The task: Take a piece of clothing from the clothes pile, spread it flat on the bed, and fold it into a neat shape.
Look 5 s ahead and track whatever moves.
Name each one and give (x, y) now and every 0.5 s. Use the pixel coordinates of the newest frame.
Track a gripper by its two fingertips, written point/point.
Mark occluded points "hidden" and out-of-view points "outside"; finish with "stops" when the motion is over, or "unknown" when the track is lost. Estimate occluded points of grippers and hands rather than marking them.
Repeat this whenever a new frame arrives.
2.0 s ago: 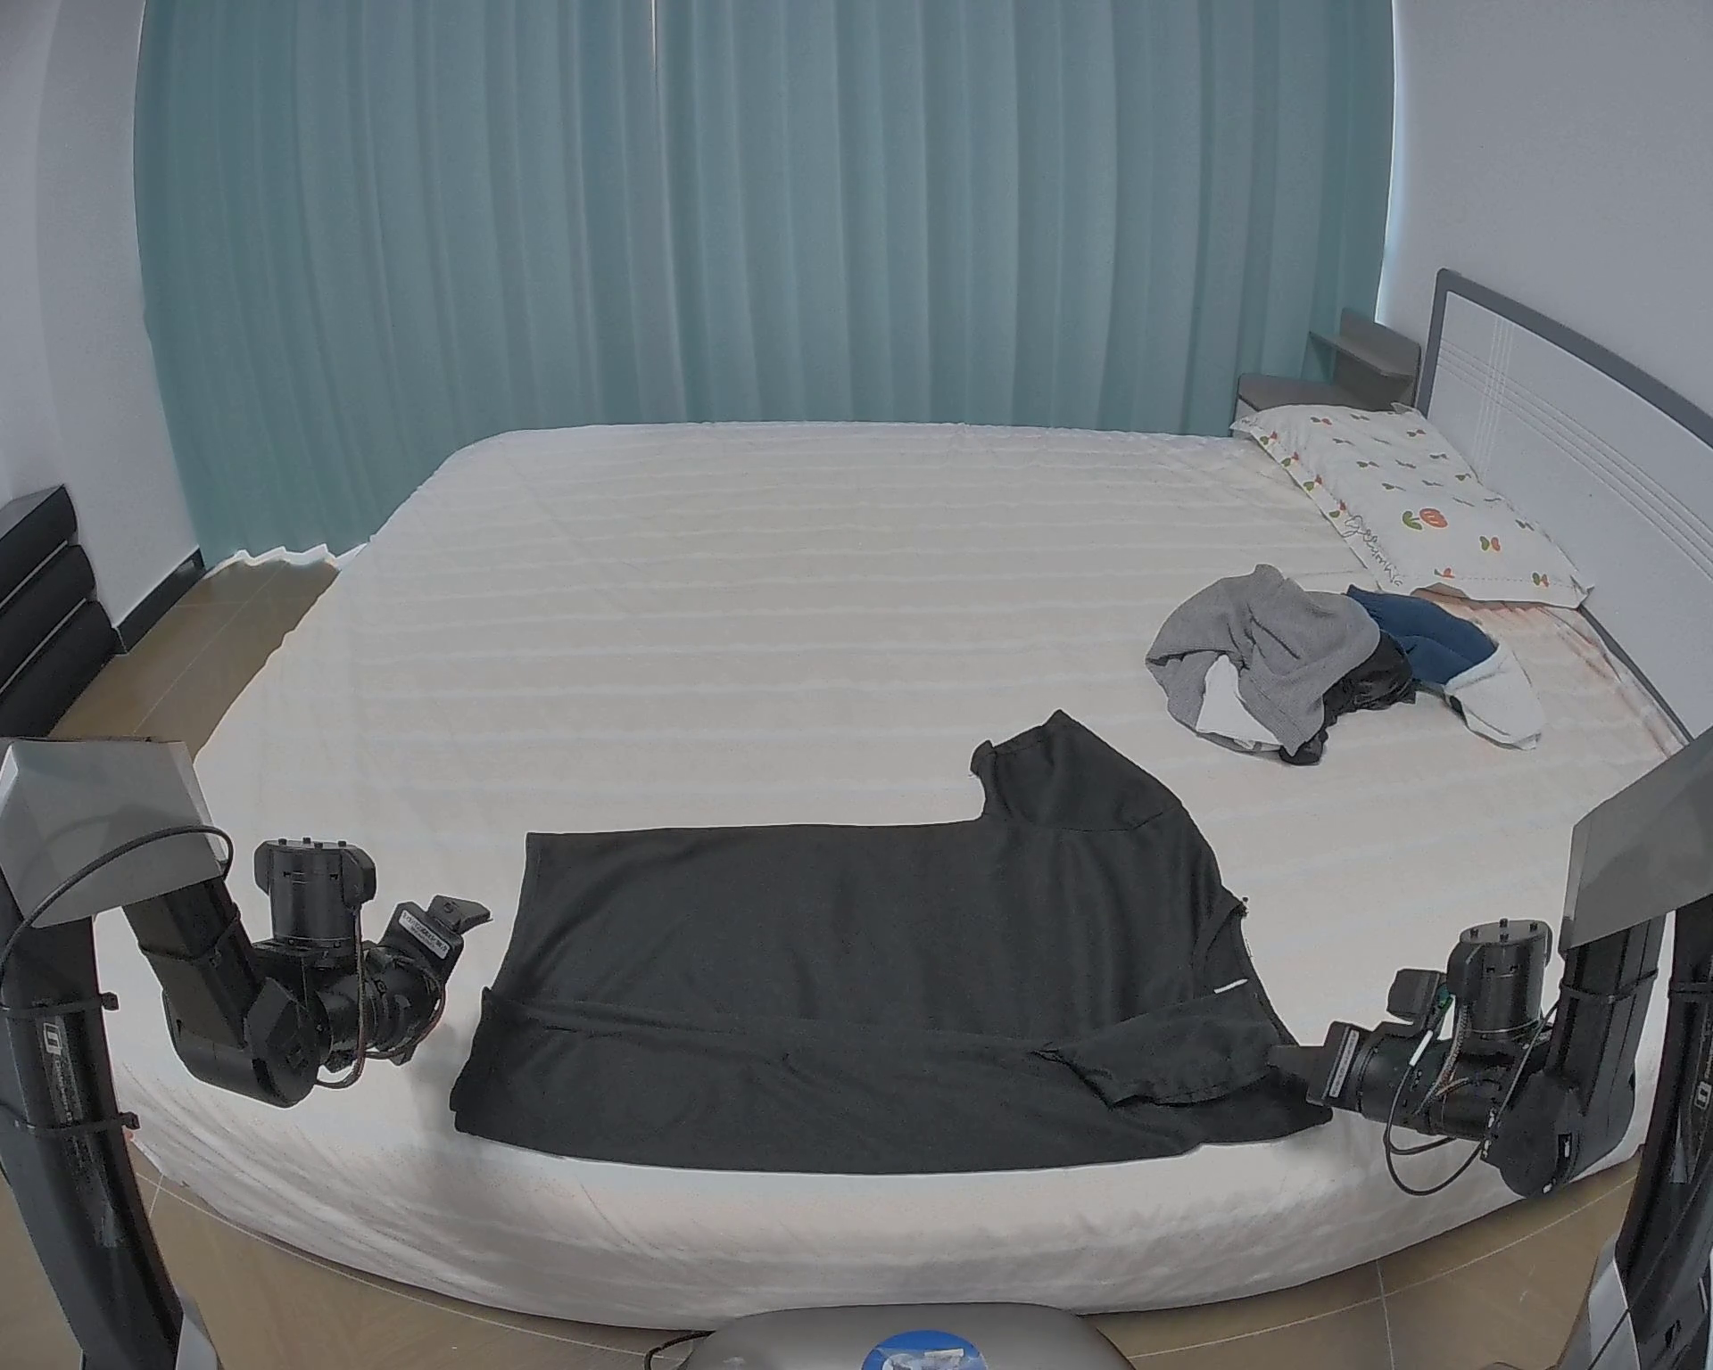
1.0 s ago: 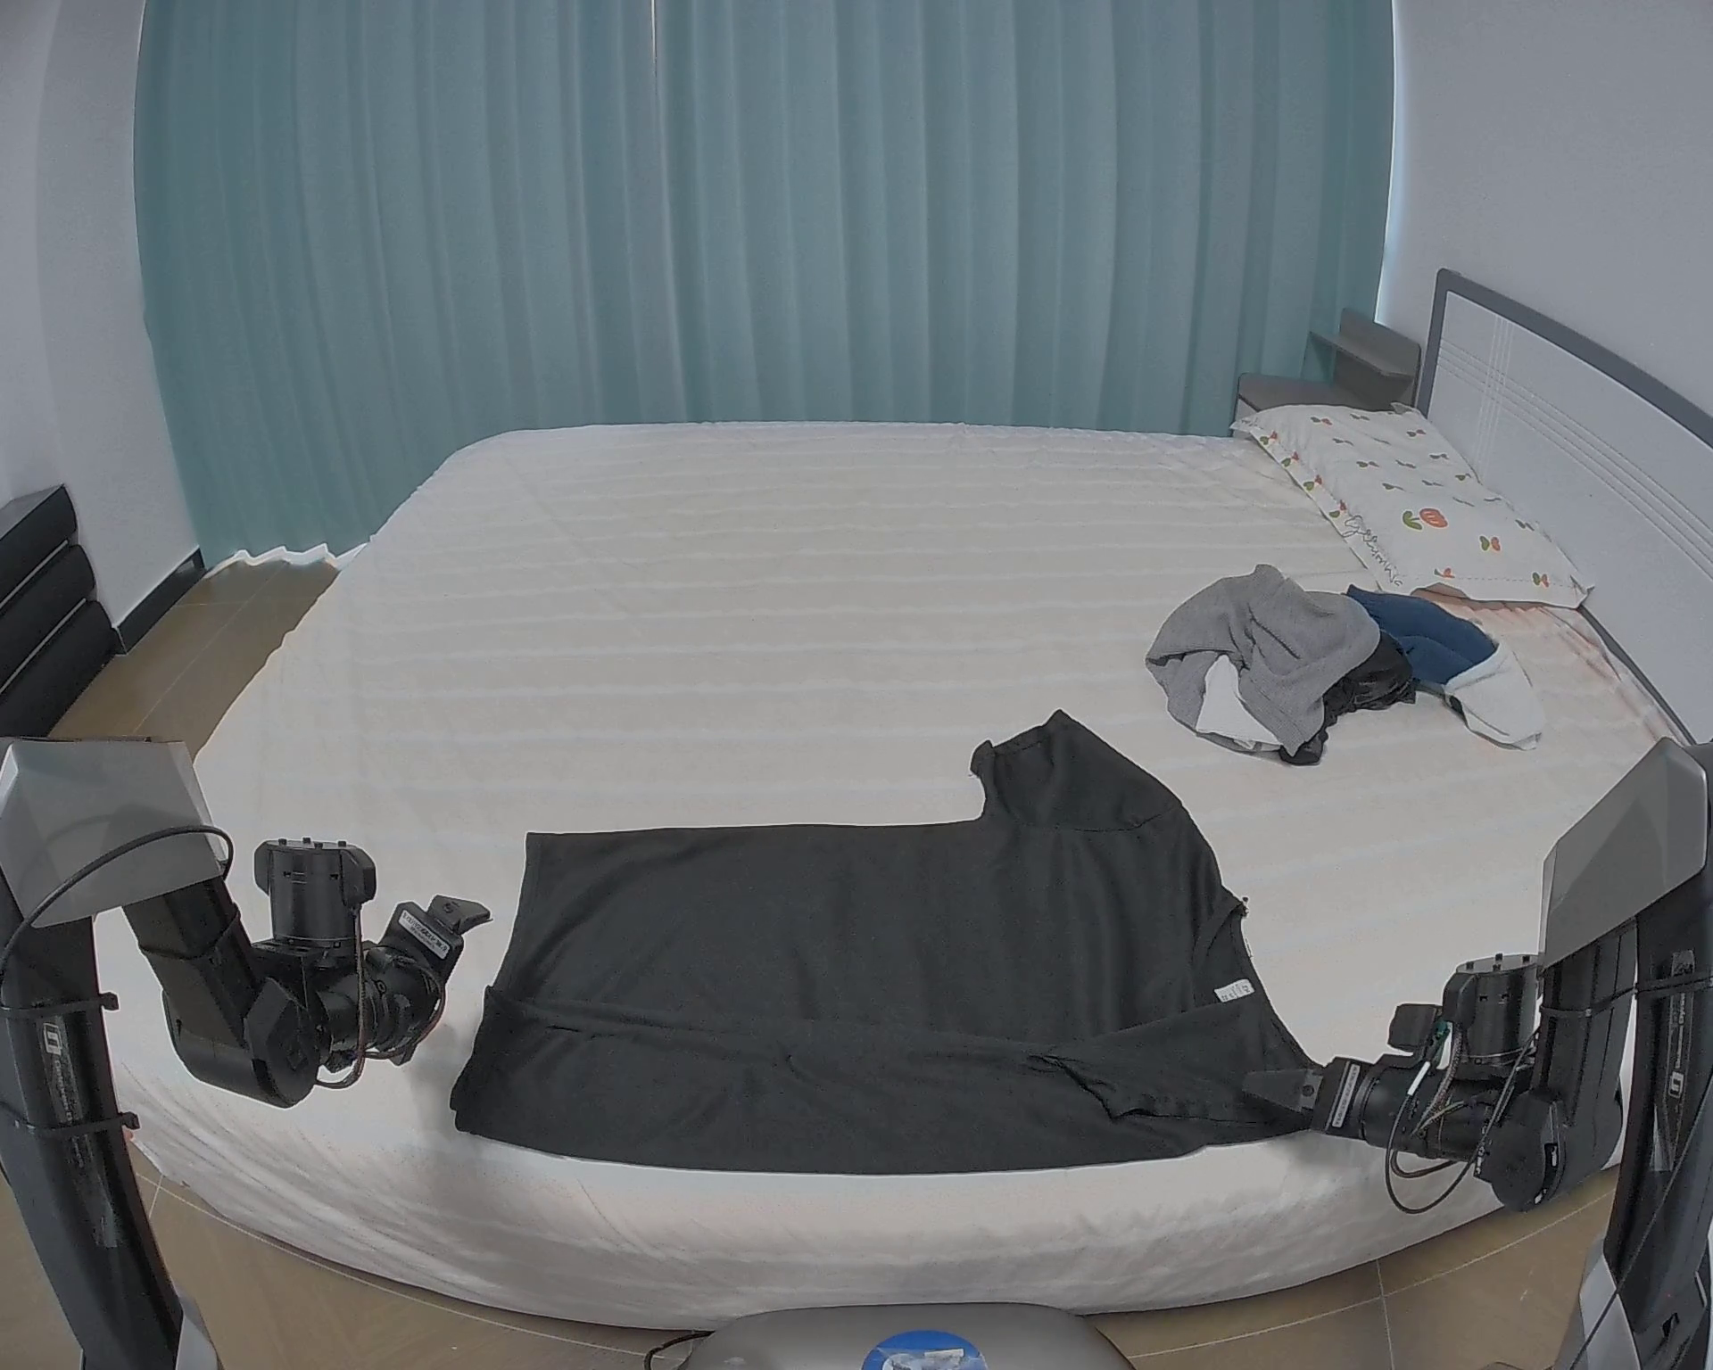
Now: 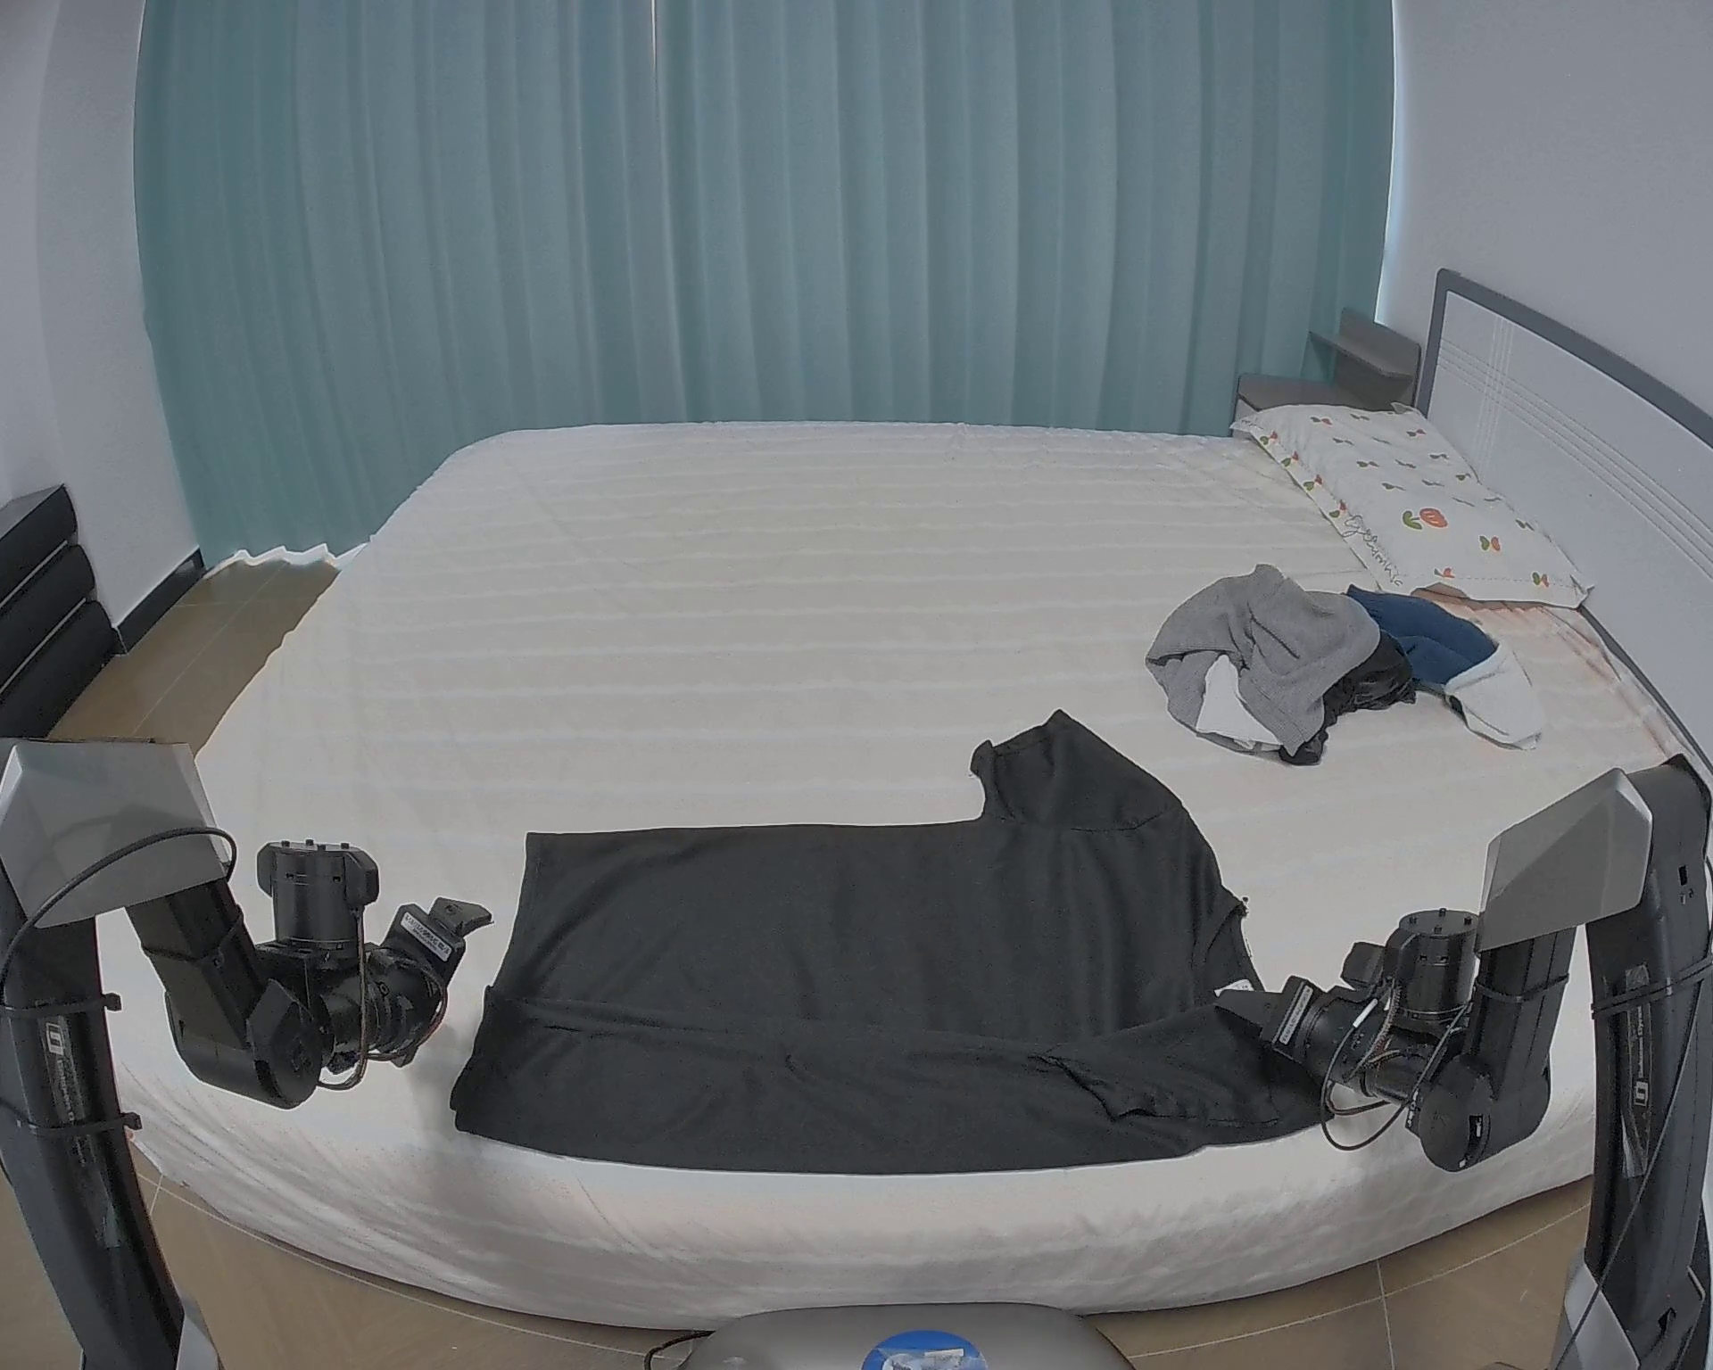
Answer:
black T-shirt: (897, 979) (897, 977) (897, 977) (898, 975) (870, 979) (851, 1010) (851, 1041) stops
robot's left gripper: (436, 1014)/(484, 919) (436, 1014)/(484, 919) (436, 1014)/(484, 920) (435, 1011)/(483, 915) (431, 1001)/(477, 904) (403, 979)/(444, 880) (403, 978)/(445, 878) (410, 906)/(464, 819) (446, 872)/(516, 817) (458, 889)/(527, 836) (482, 885)/(498, 873)
robot's right gripper: (1236, 988)/(1254, 999) (1255, 970)/(1258, 972) (1248, 953)/(1267, 971) (1274, 881)/(1309, 956) (1278, 880)/(1311, 958) (1274, 885)/(1308, 963) (1272, 888)/(1306, 965) (1271, 889)/(1305, 966) (1267, 897)/(1304, 972) stops

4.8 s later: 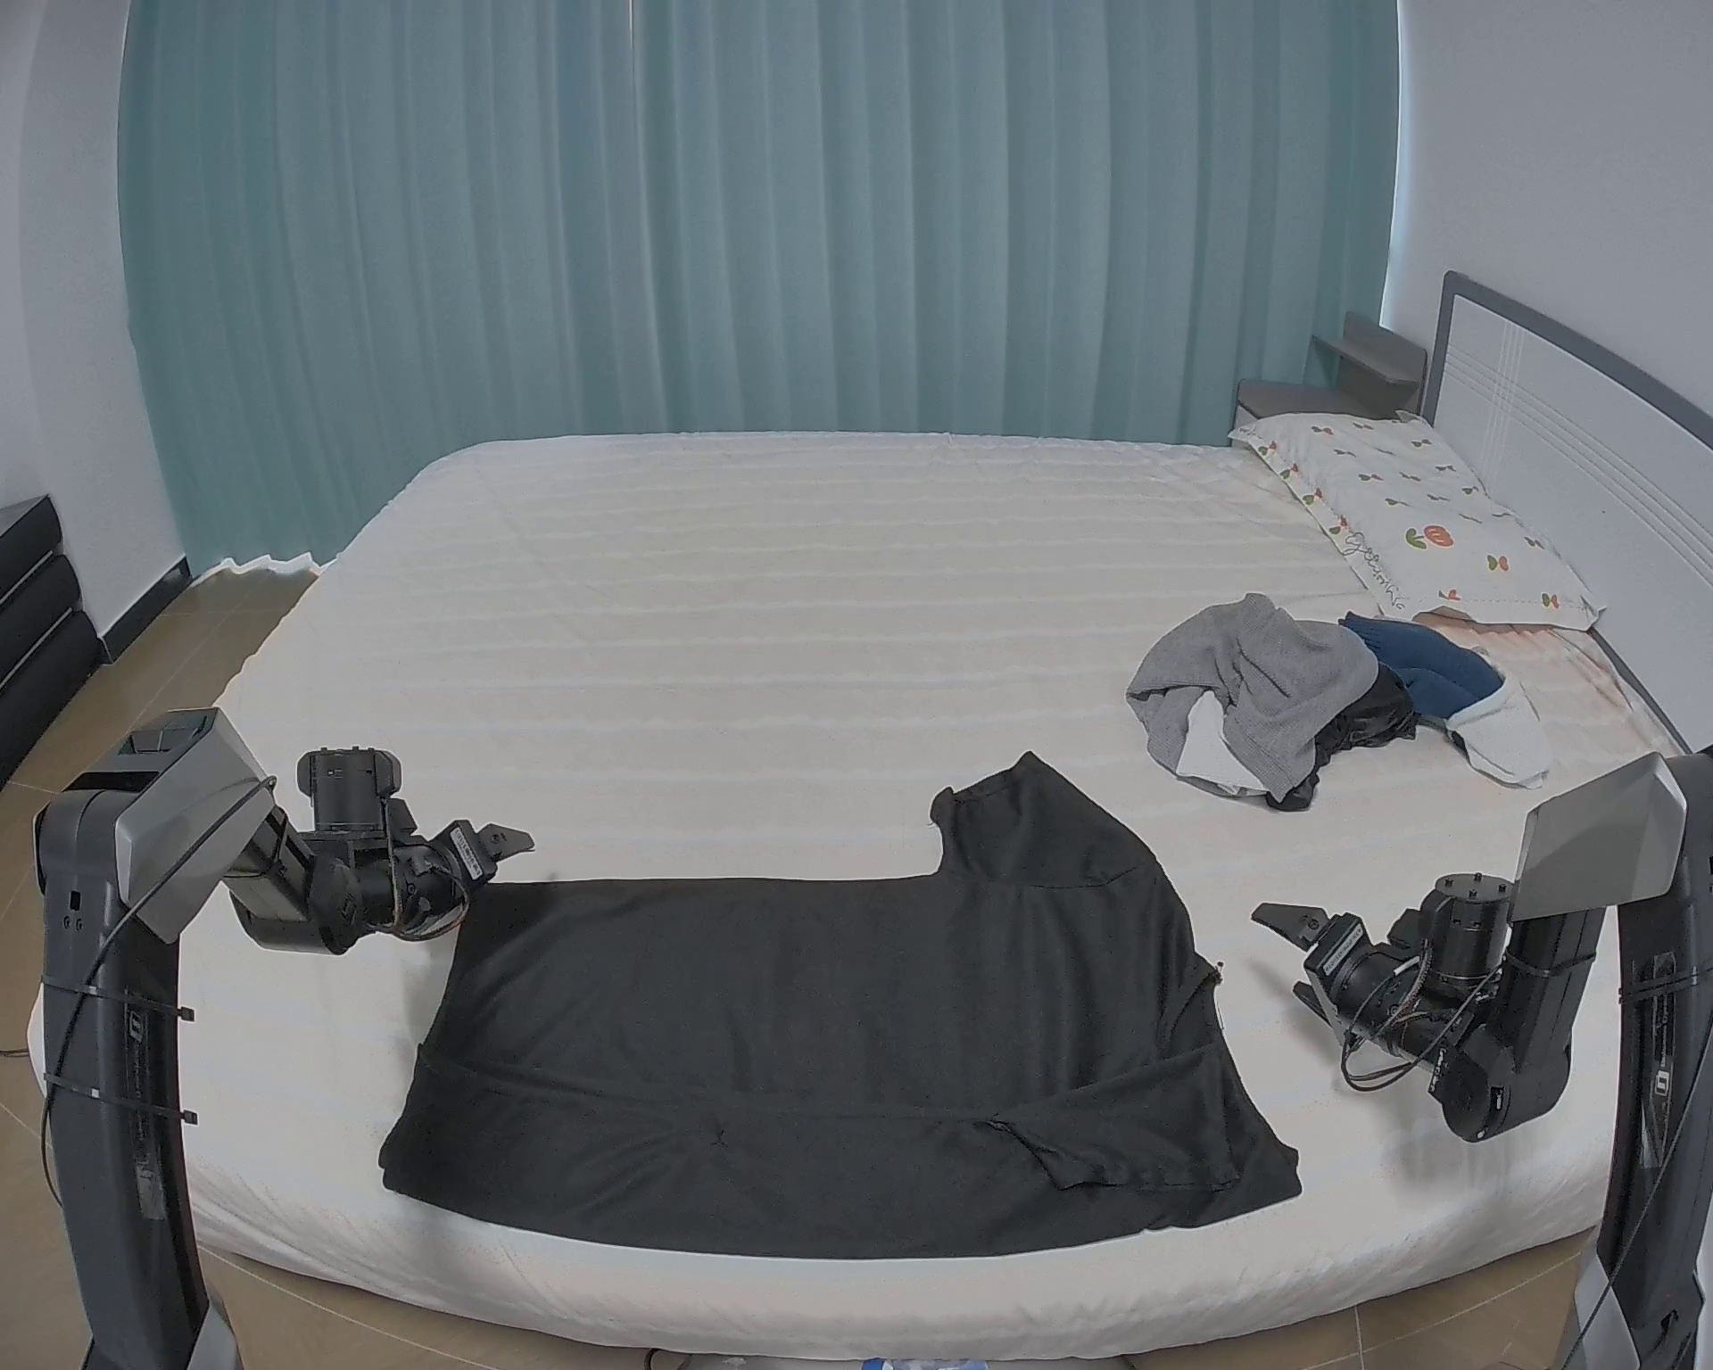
robot's left gripper: (464, 898)/(527, 850) (478, 883)/(482, 880) (471, 862)/(474, 858) (470, 861)/(473, 857) (469, 861)/(472, 857) (469, 860)/(472, 856) (466, 851)/(470, 847) (443, 836)/(446, 832) stops
robot's right gripper: (1263, 902)/(1301, 976) (1248, 893)/(1289, 962) (1165, 819)/(1229, 870) (1102, 757)/(1176, 802) (1077, 774)/(1152, 815) (1103, 814)/(1123, 824) (1125, 807)/(1129, 810) (1136, 784)/(1140, 787) (1160, 781)/(1164, 784) (1162, 788)/(1166, 791) (1180, 769)/(1183, 773)

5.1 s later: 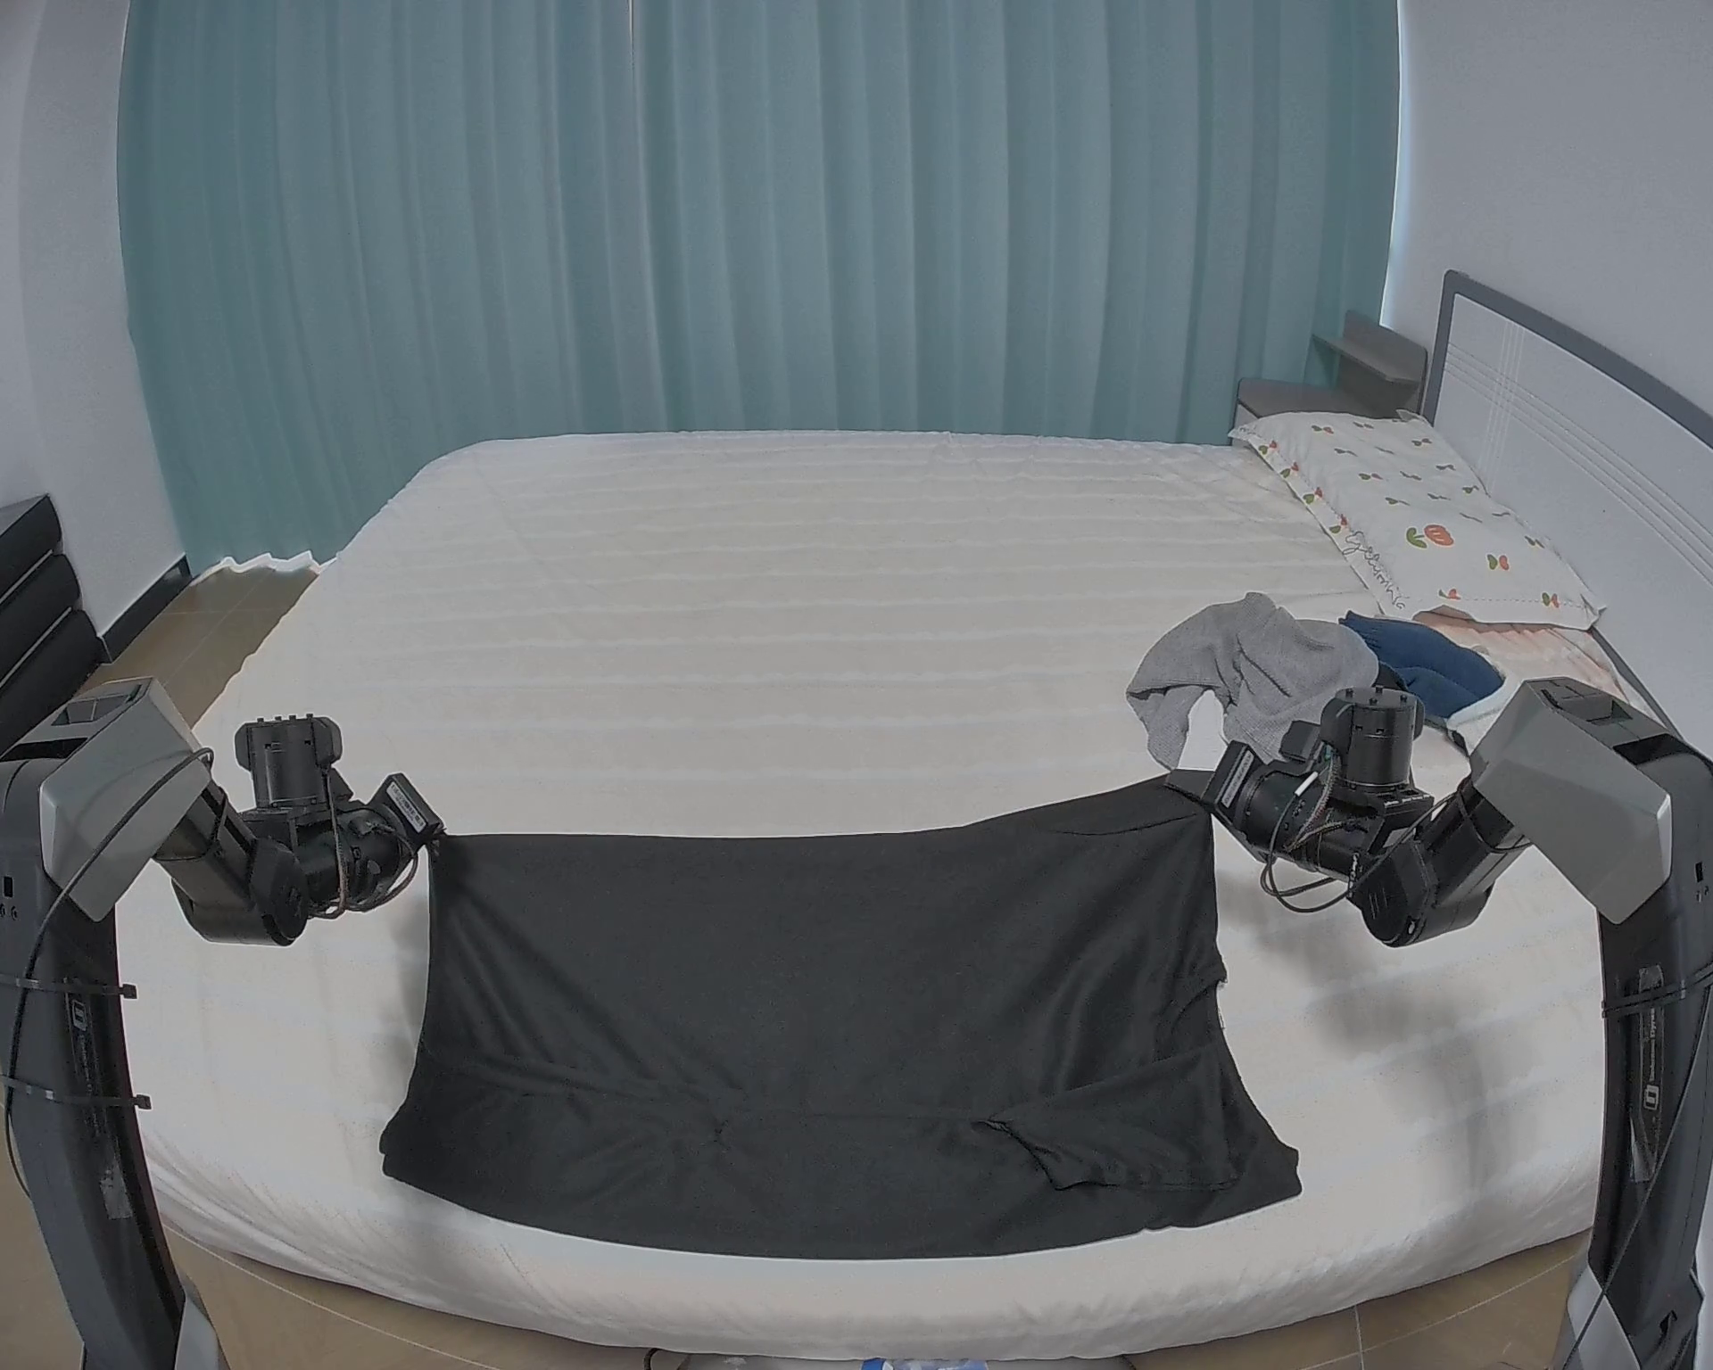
black T-shirt: (840, 1025) (840, 1037) (840, 1049) (840, 1030) (843, 1041) (845, 1062) (847, 1084) (848, 1105) stops
robot's left gripper: (436, 833)/(439, 829) (440, 850)/(443, 846) (415, 866)/(419, 863) (428, 836)/(432, 832) (417, 875)/(421, 872) (397, 979)/(402, 977) (394, 1035)/(399, 1034) (393, 1047)/(398, 1046) (364, 1057)/(433, 1044) (328, 1049)/(418, 1027) (356, 968)/(430, 904)
robot's right gripper: (1182, 766)/(1185, 769) (1191, 791)/(1194, 794) (1199, 825)/(1202, 828) (1182, 784)/(1186, 787) (1201, 818)/(1204, 821) (1220, 929)/(1224, 930) (1229, 1007)/(1233, 1007) (1222, 1031)/(1227, 1031) (1180, 1031)/(1256, 1030) (1191, 945)/(1258, 978) (1174, 914)/(1236, 963)

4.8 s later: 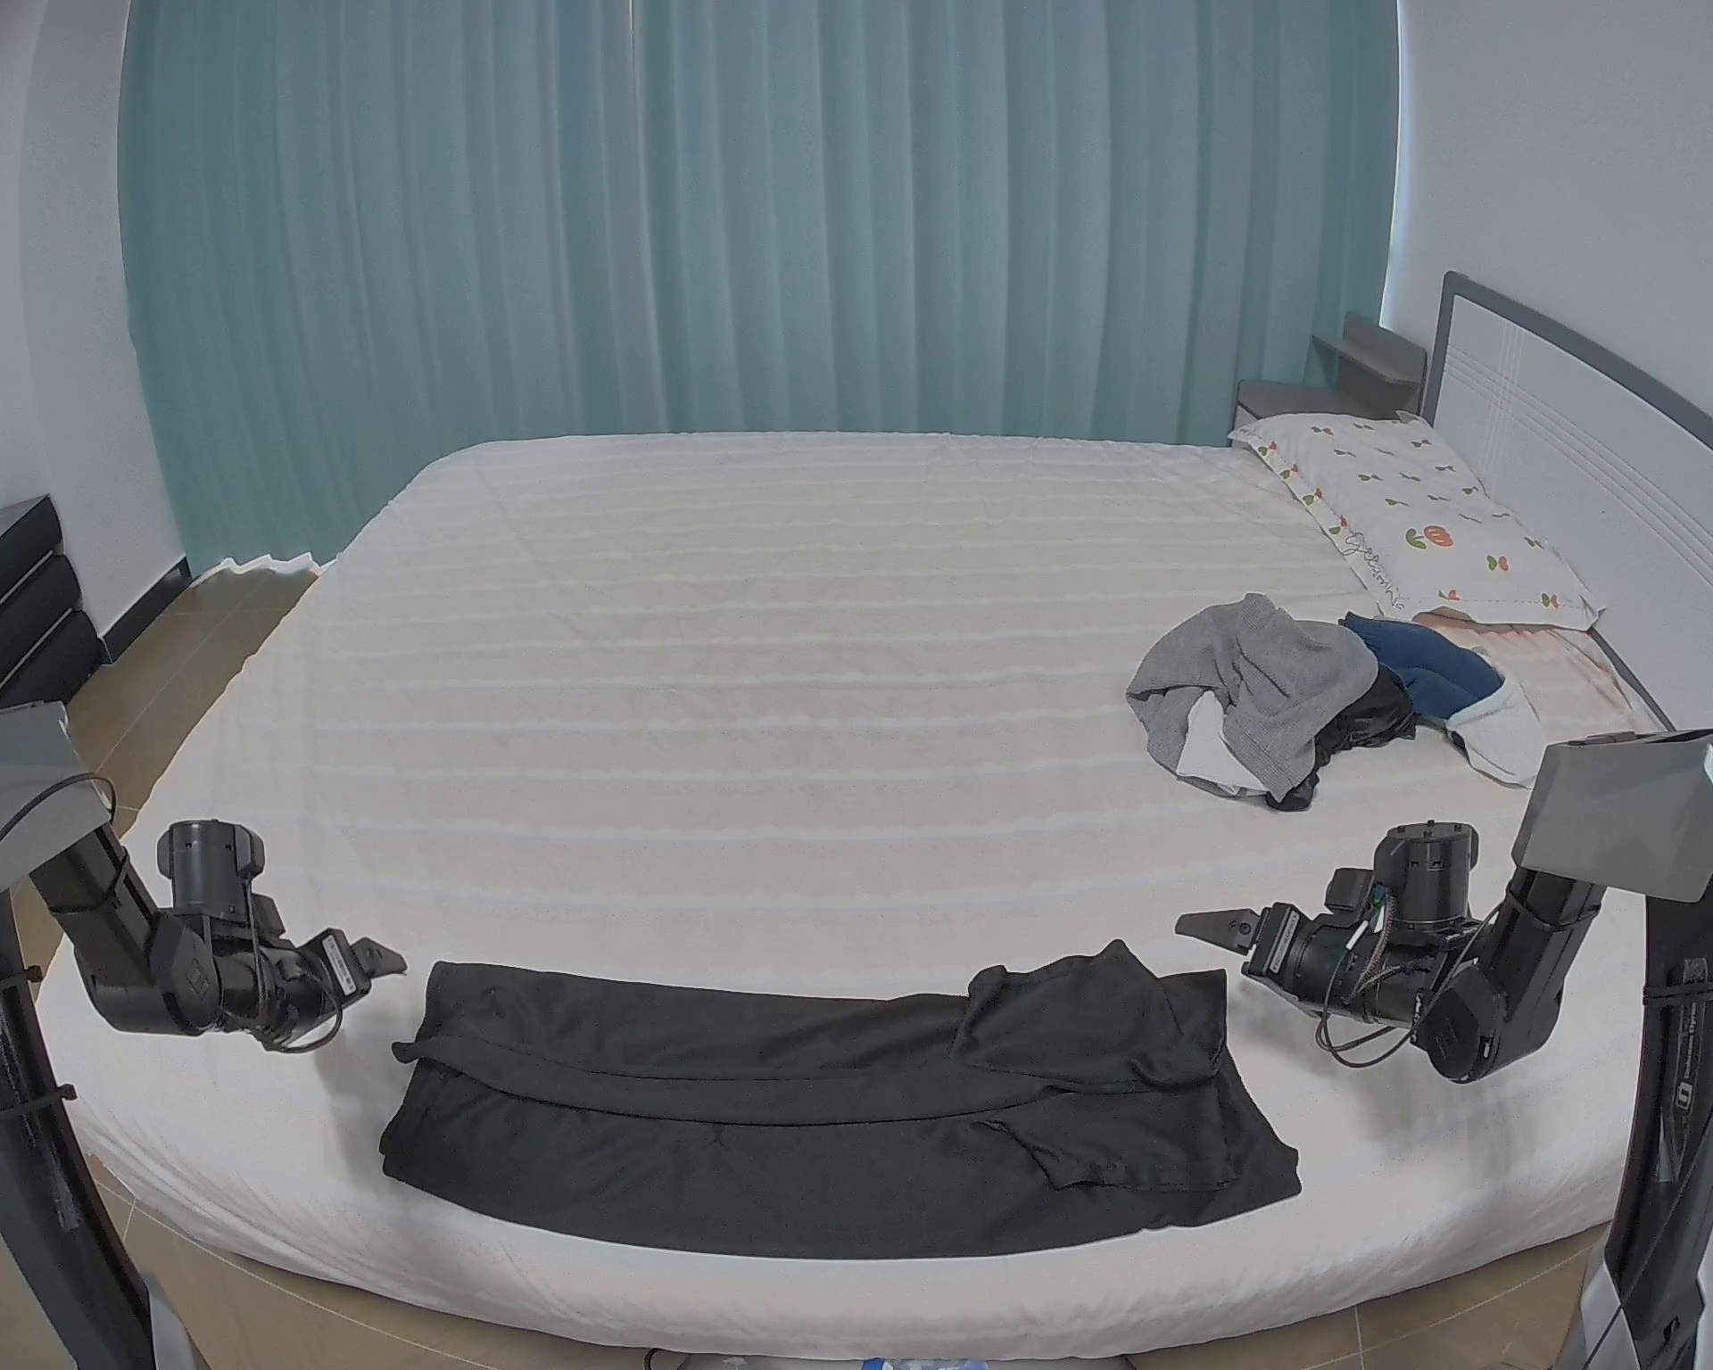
robot's left gripper: (328, 1006)/(405, 952) (409, 978)/(486, 918) (444, 968)/(466, 953) (433, 969)/(437, 966) (433, 973)/(437, 969) (432, 959)/(436, 955) (404, 998)/(472, 927) (390, 968)/(441, 881) (391, 970)/(442, 883) (390, 970)/(442, 883) (387, 1004)/(452, 928)
robot's right gripper: (1182, 910)/(1245, 955) (1173, 924)/(1232, 980) (1176, 936)/(1236, 993) (1164, 938)/(1230, 992) (1197, 960)/(1201, 963) (1212, 941)/(1216, 944) (1193, 893)/(1256, 951) (1140, 899)/(1215, 945) (1120, 966)/(1193, 994) (1167, 989)/(1171, 990) (1203, 1009)/(1207, 1011)

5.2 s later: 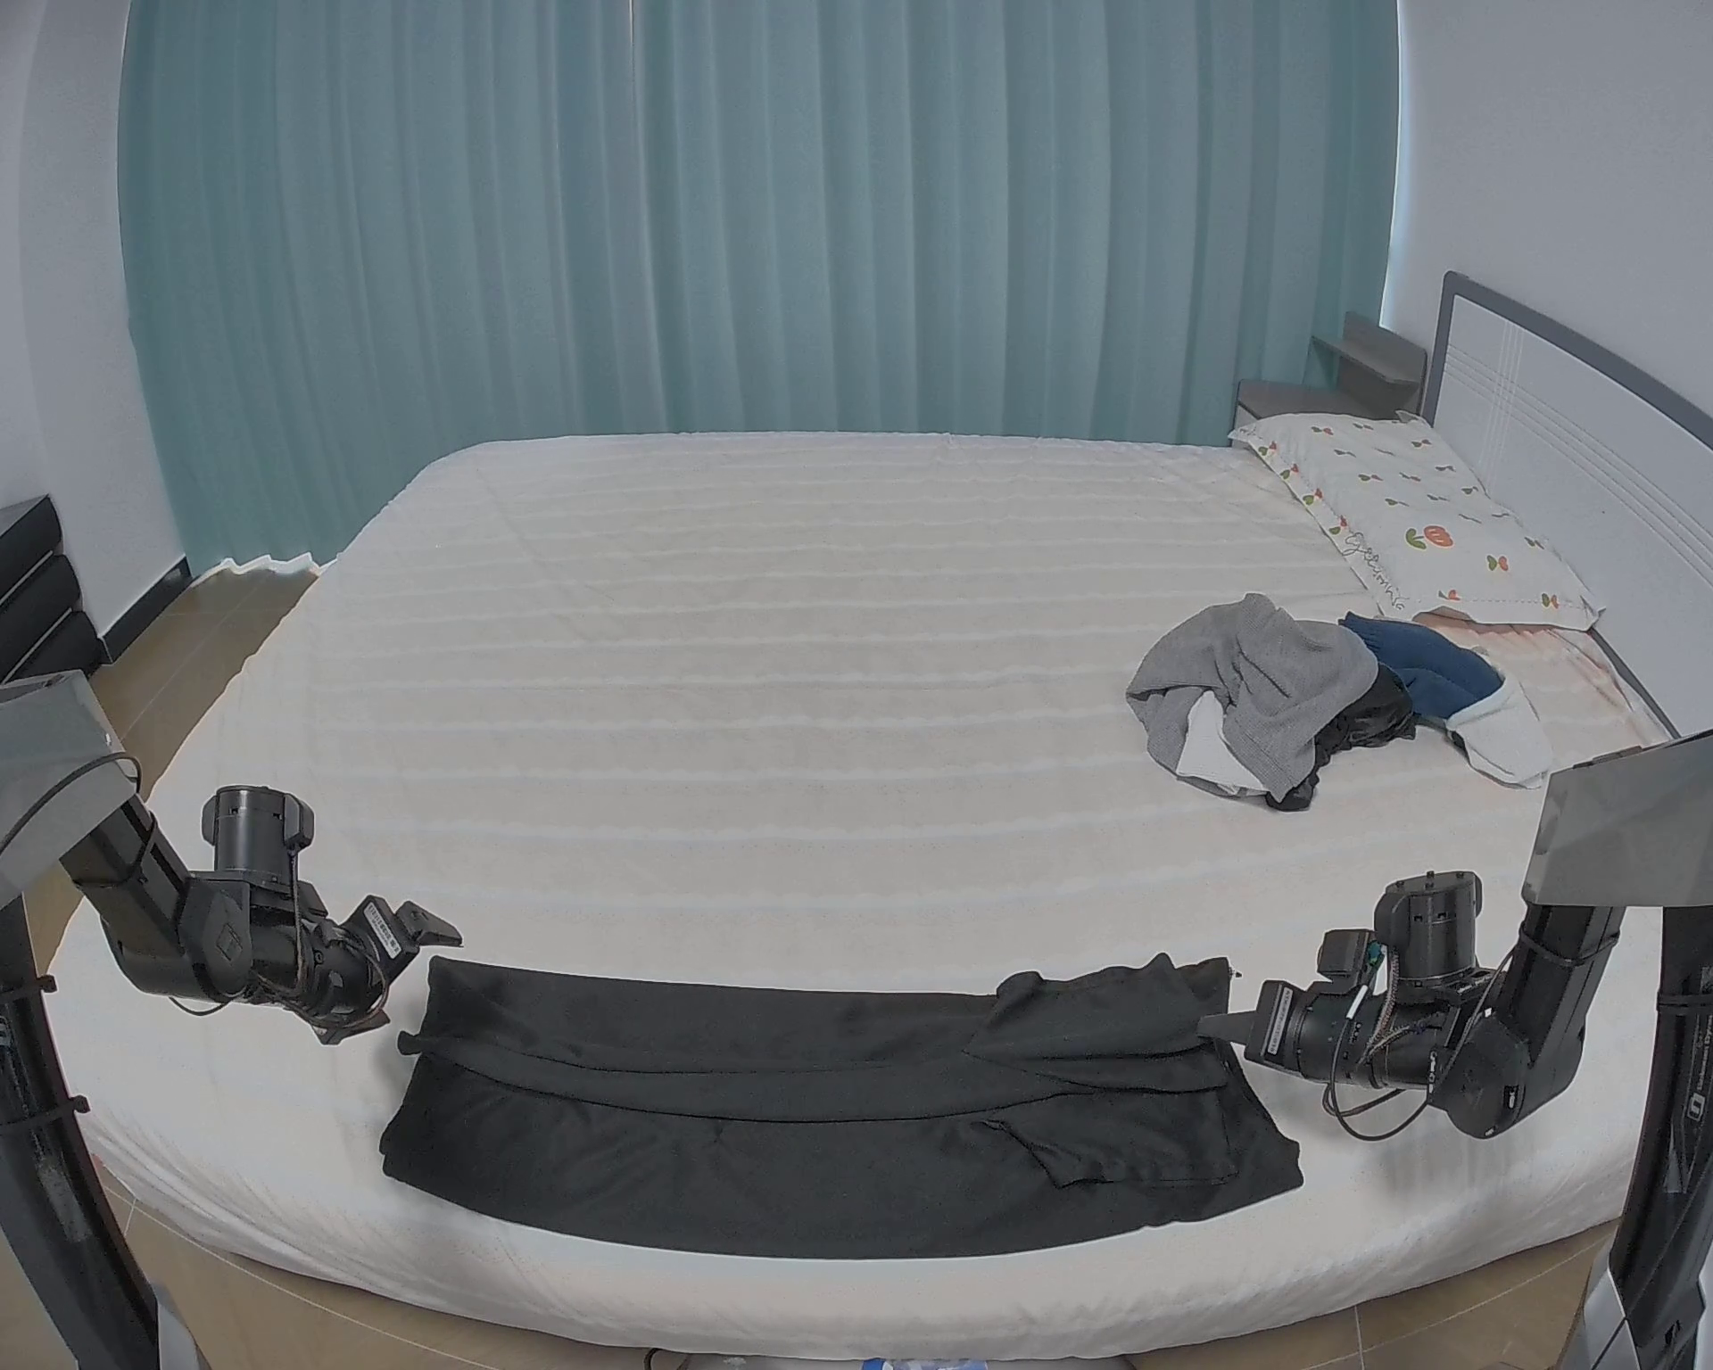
robot's left gripper: (387, 1024)/(460, 951) (391, 1047)/(476, 984) (393, 1065)/(479, 1004) (431, 1040)/(437, 1036) (424, 1003)/(429, 999) (422, 1000)/(427, 996) (420, 948)/(424, 944) (417, 859)/(421, 853) (420, 1004)/(426, 1000) (429, 1058)/(435, 1055) (425, 1091)/(439, 1086)
robot's right gripper: (1205, 1014)/(1209, 1016) (1176, 989)/(1245, 1030) (1191, 984)/(1265, 1046) (1170, 1033)/(1252, 1093) (1136, 1020)/(1222, 1085) (1171, 1040)/(1189, 1054) (1190, 966)/(1194, 971) (1206, 820)/(1209, 825) (1219, 969)/(1223, 973) (1214, 1029)/(1219, 1032) (1215, 1043)/(1219, 1046)

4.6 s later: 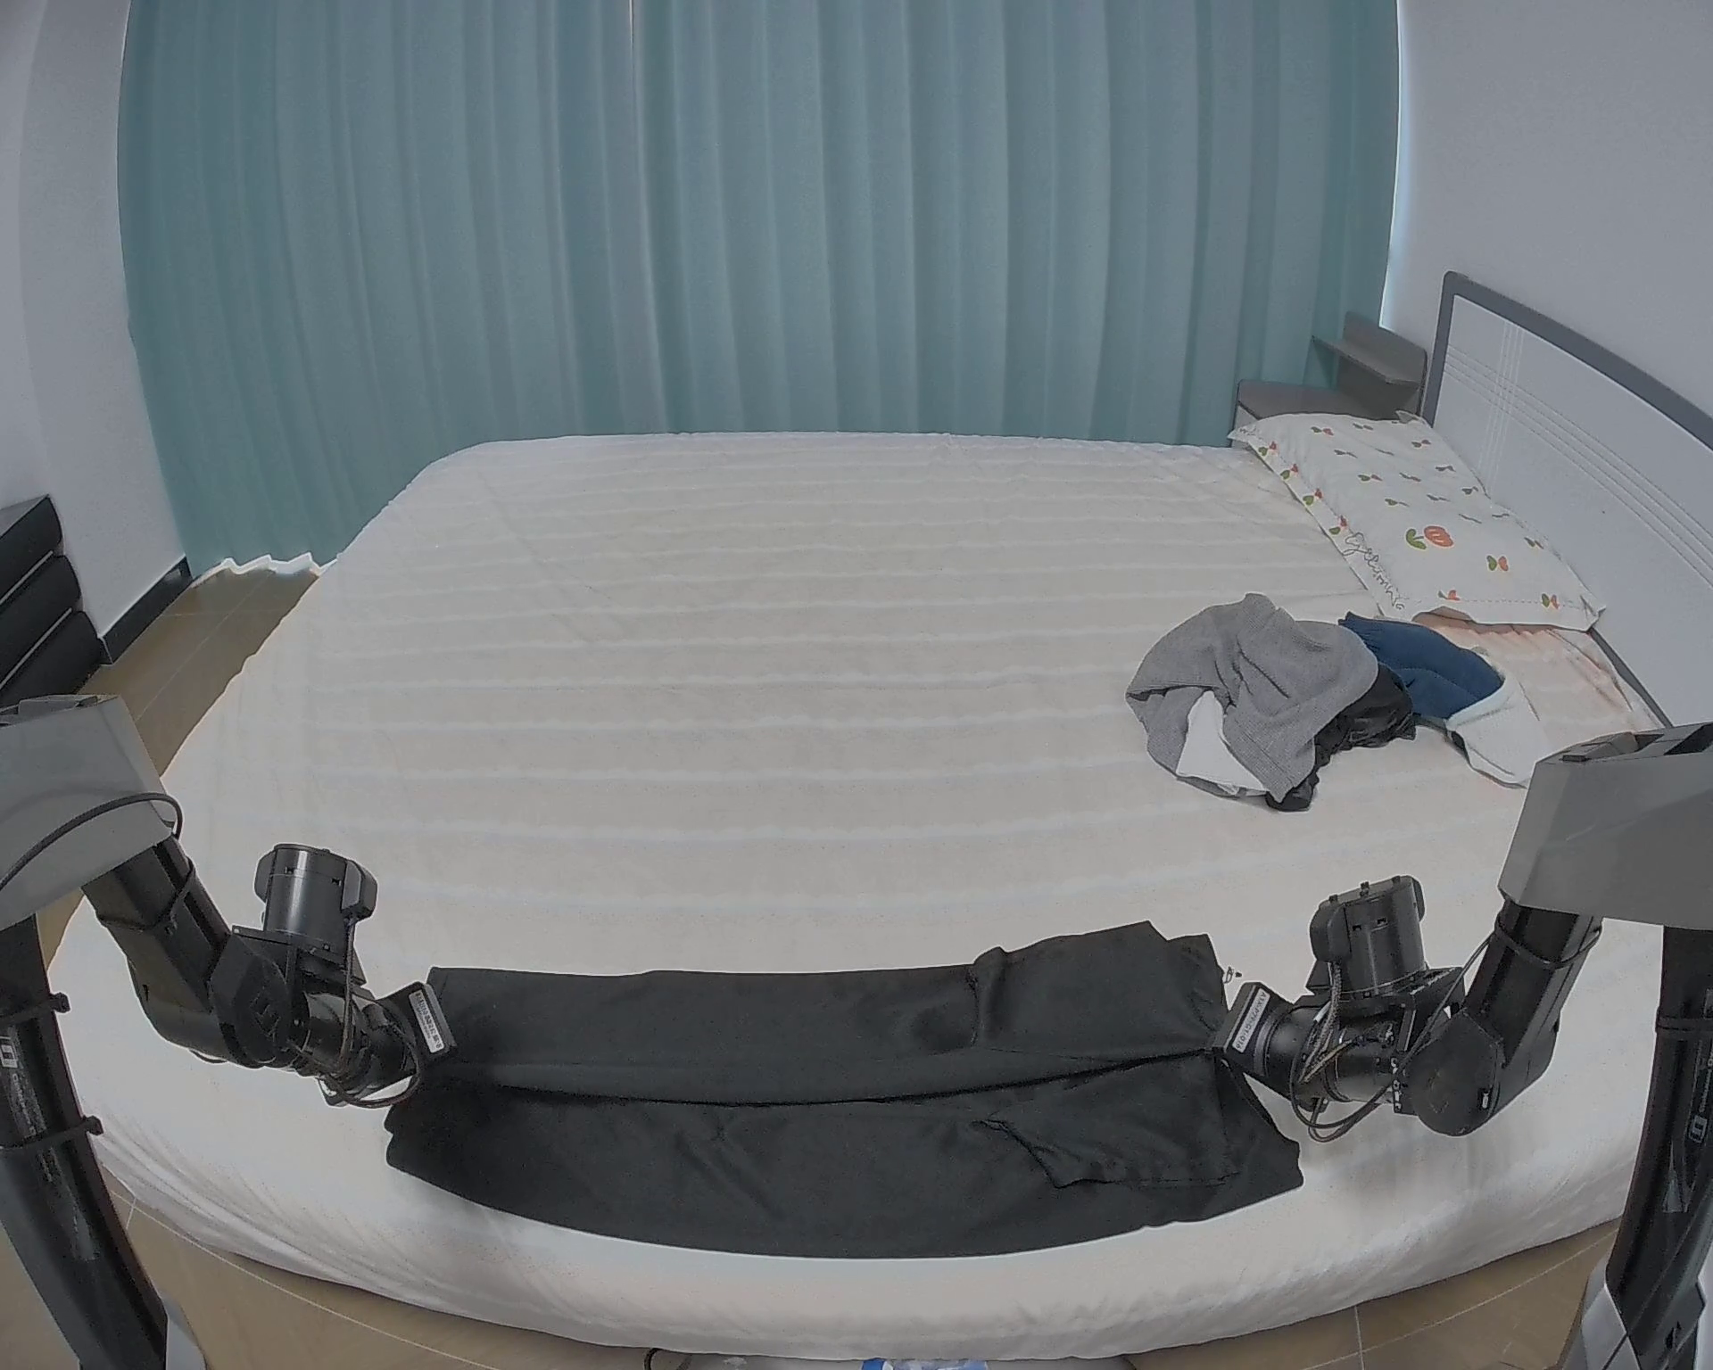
robot's left gripper: (430, 1064)/(436, 1062) (410, 1097)/(453, 1083) (365, 1055)/(459, 1004) (406, 1012)/(483, 954) (440, 969)/(444, 965) (433, 968)/(441, 959) (405, 1008)/(475, 932) stops
robot's right gripper: (1215, 1031)/(1220, 1034) (1211, 1042)/(1222, 1049) (1204, 929)/(1276, 996) (1223, 884)/(1271, 969) (1228, 902)/(1272, 989) (1185, 915)/(1242, 985) (1134, 924)/(1208, 959) (1166, 970)/(1172, 972) (1187, 1007)/(1191, 1008) (1199, 1030)/(1204, 1031) (1153, 958)/(1226, 989)

